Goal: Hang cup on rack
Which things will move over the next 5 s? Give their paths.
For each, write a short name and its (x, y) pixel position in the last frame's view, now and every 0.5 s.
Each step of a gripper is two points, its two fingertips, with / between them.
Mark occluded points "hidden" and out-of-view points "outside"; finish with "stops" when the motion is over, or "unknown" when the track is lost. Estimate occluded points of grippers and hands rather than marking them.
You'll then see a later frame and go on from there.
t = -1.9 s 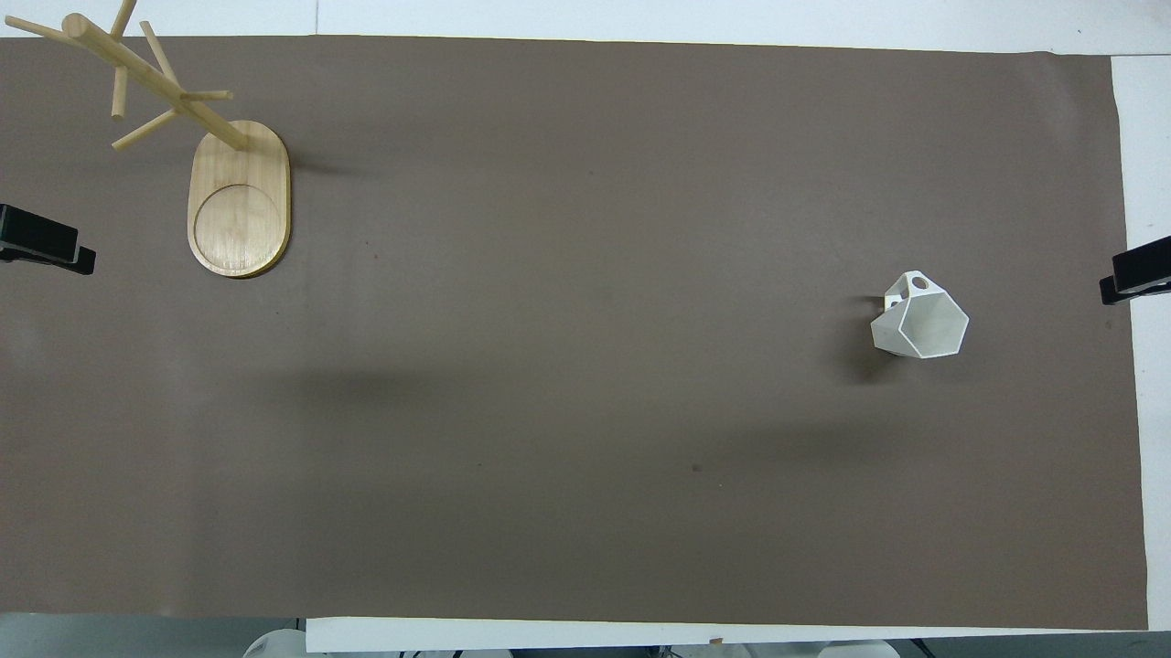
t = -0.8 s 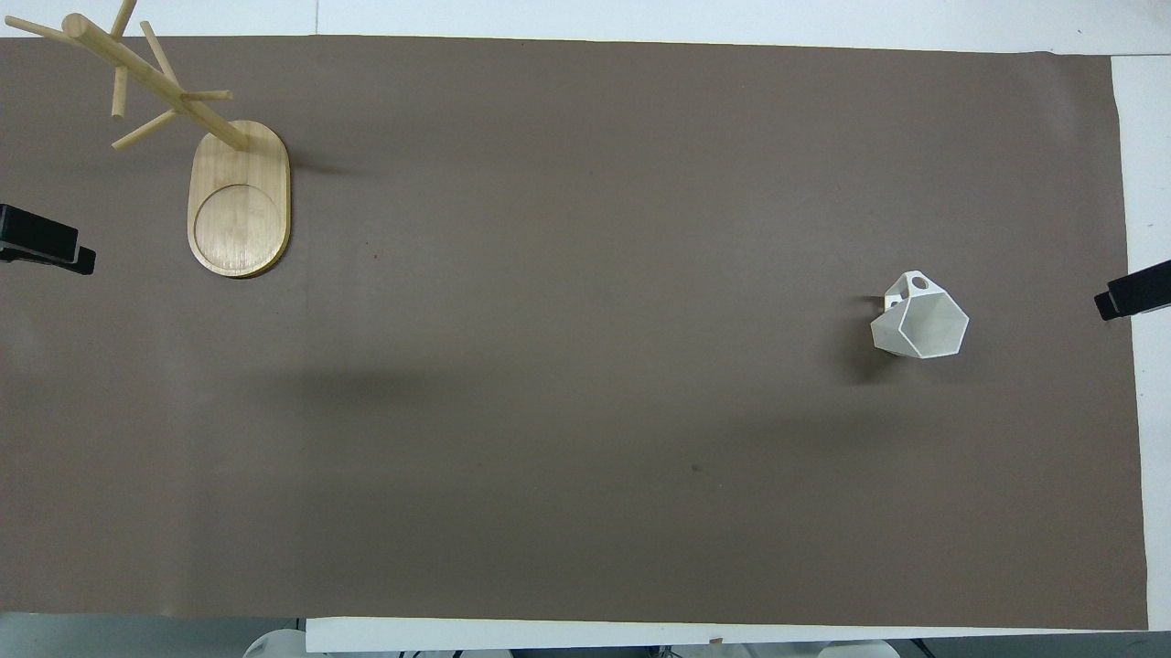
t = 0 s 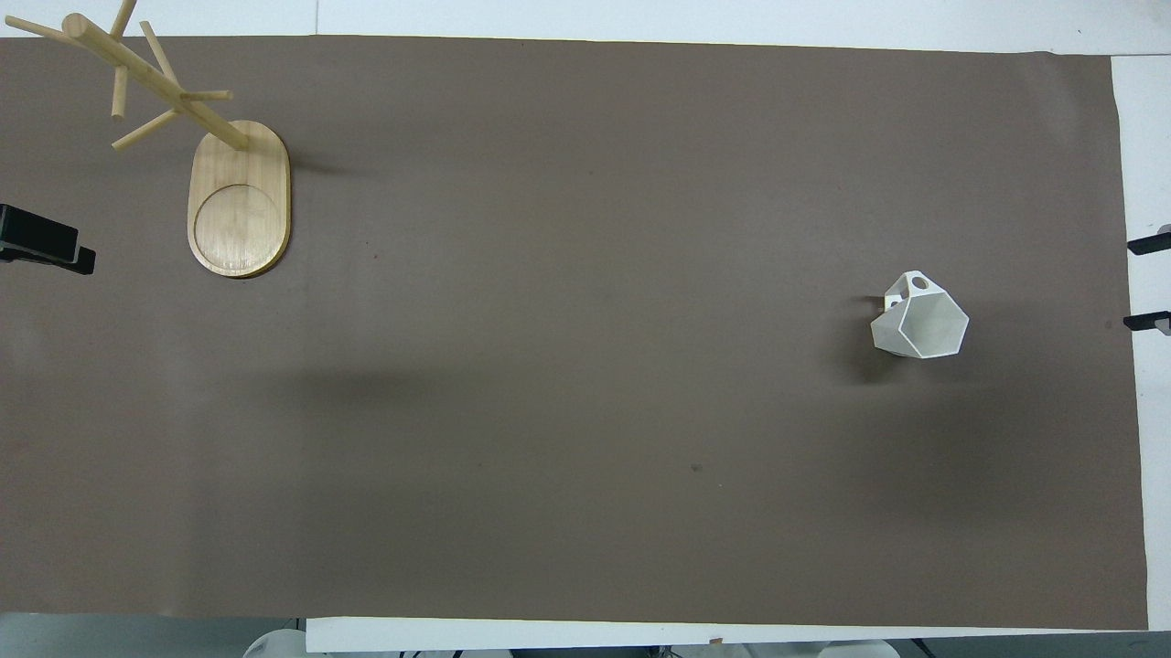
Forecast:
white faceted cup: (920, 318) (920, 318) (920, 318) (920, 318) (917, 316) (910, 313) (906, 313) (849, 269) (630, 219) (512, 231) (484, 232)
robot's left gripper: (80, 262)/outside (80, 262)/outside (84, 262)/outside (83, 262)/outside (81, 262)/outside (81, 262)/outside (81, 262)/outside (80, 260)/outside (233, 234)/(138, 254) (418, 239)/(329, 268) (466, 236)/(386, 264)
robot's right gripper: (1126, 253)/(1124, 322) (1015, 273)/(1023, 340) (952, 271)/(960, 336) (929, 285)/(938, 350) (913, 285)/(922, 350) (891, 294)/(902, 358) (873, 300)/(881, 355) (817, 264)/(824, 317) (606, 194)/(601, 251) (501, 220)/(491, 277) (472, 222)/(457, 279)

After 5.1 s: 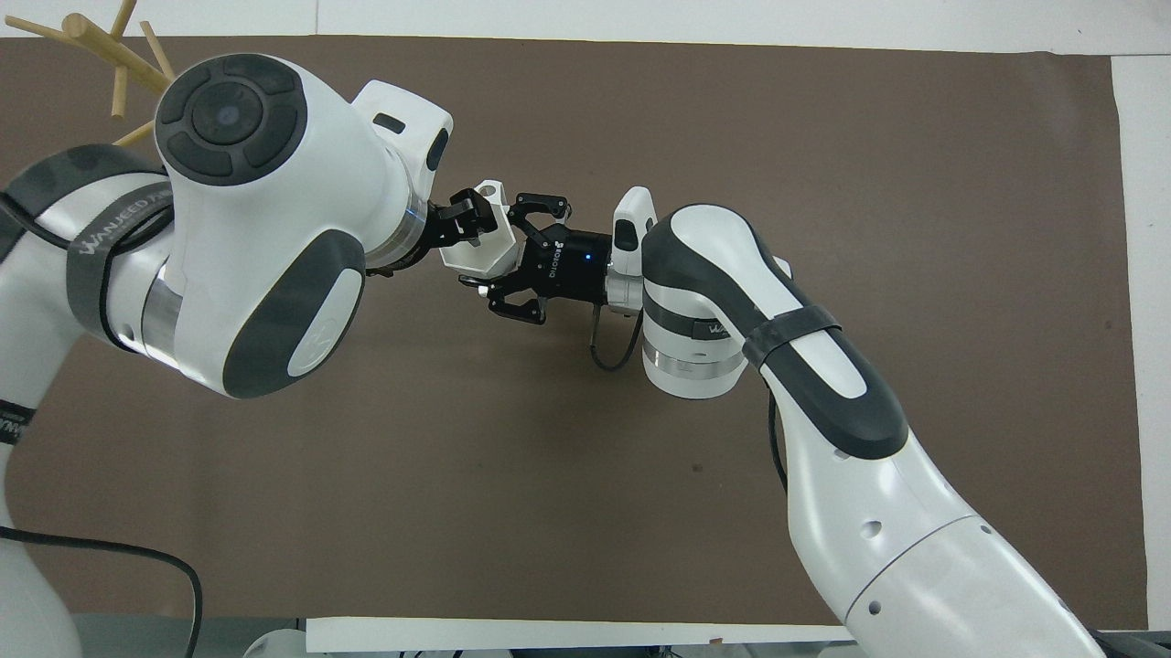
white faceted cup: (481, 232) (483, 230) (485, 225) (483, 204) (441, 154) (380, 165) (323, 156) (290, 135) (273, 124) (256, 121) (242, 125)
robot's left gripper: (466, 235)/(387, 264) (462, 244)/(419, 263) (446, 246)/(444, 247) (448, 231)/(446, 233) (413, 169)/(410, 171) (348, 199)/(347, 201) (304, 199)/(304, 201) (273, 164)/(272, 166) (250, 154)/(249, 156) (235, 152)/(234, 154) (223, 152)/(220, 160)
robot's right gripper: (474, 221)/(459, 277) (475, 219)/(459, 276) (476, 218)/(460, 274) (516, 189)/(496, 258) (727, 146)/(714, 216) (875, 151)/(861, 225) (1041, 188)/(1006, 258) outside/(1092, 297) outside/(1093, 319) stops

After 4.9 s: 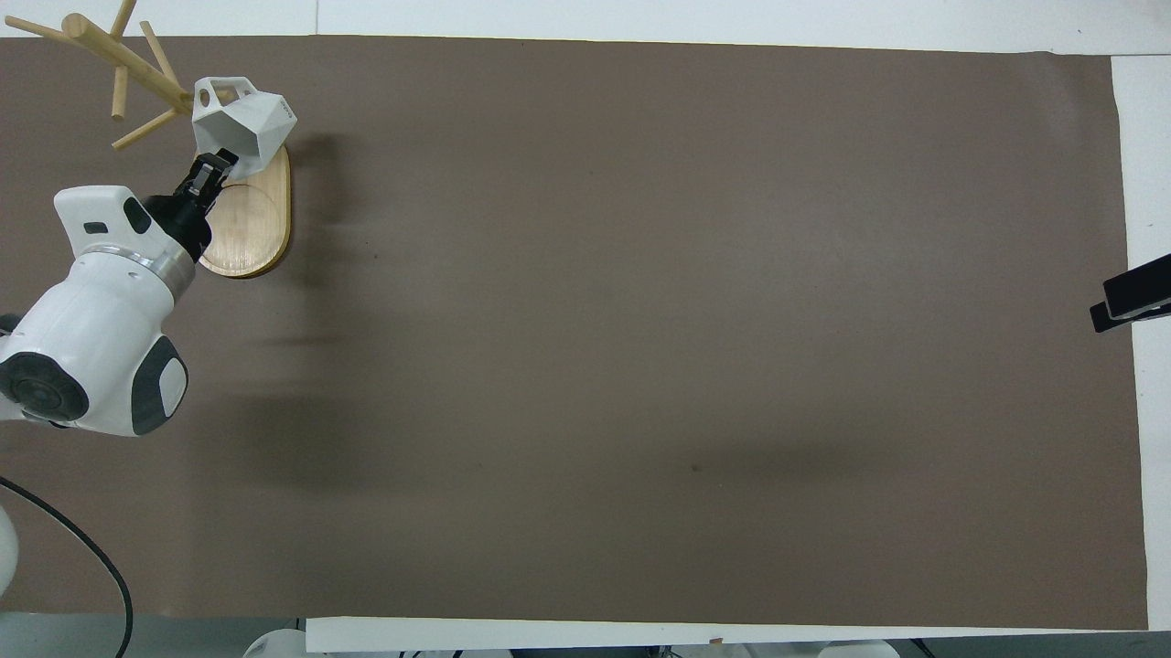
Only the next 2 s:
robot's left gripper: (224, 155)/(222, 159) (215, 138)/(194, 184) (205, 189)/(161, 248) (135, 224)/(44, 262) (39, 252)/outside

